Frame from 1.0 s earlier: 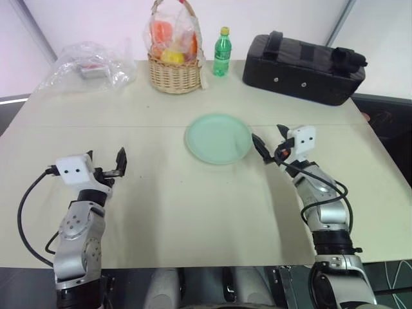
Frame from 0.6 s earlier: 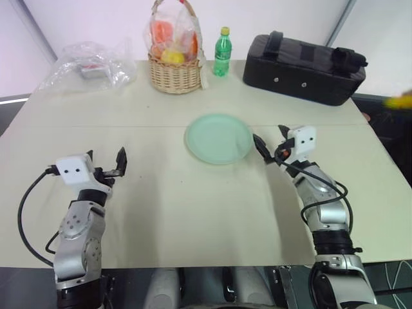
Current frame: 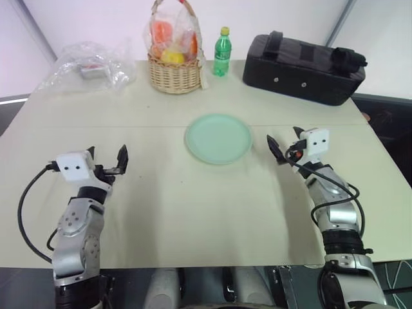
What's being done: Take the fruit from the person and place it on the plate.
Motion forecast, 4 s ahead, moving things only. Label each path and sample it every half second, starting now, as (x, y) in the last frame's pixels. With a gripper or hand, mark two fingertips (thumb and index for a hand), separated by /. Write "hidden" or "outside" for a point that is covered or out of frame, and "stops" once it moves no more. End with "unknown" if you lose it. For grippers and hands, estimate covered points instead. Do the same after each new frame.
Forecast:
yellow banana: hidden hidden hidden (267, 50) (274, 60) (277, 61) (262, 75) (230, 98) (199, 121)
left gripper: (94, 146)/(124, 144) (93, 143)/(124, 144) (95, 144)/(126, 146) (96, 145)/(127, 147) (105, 139)/(134, 145) (126, 118)/(151, 133) (127, 118)/(151, 134) (124, 124)/(149, 138) (120, 129)/(147, 142)
right gripper: (267, 135)/(293, 126) (277, 136)/(303, 127) (277, 137)/(303, 127) (277, 137)/(303, 128) (277, 130)/(303, 121) (275, 89)/(303, 80) (248, 99)/(271, 89) (222, 124)/(239, 111) (196, 149)/(207, 133)
human hand: outside outside outside (297, 19)/(297, 26) (301, 23)/(302, 31) (303, 25)/(304, 33) outside outside outside

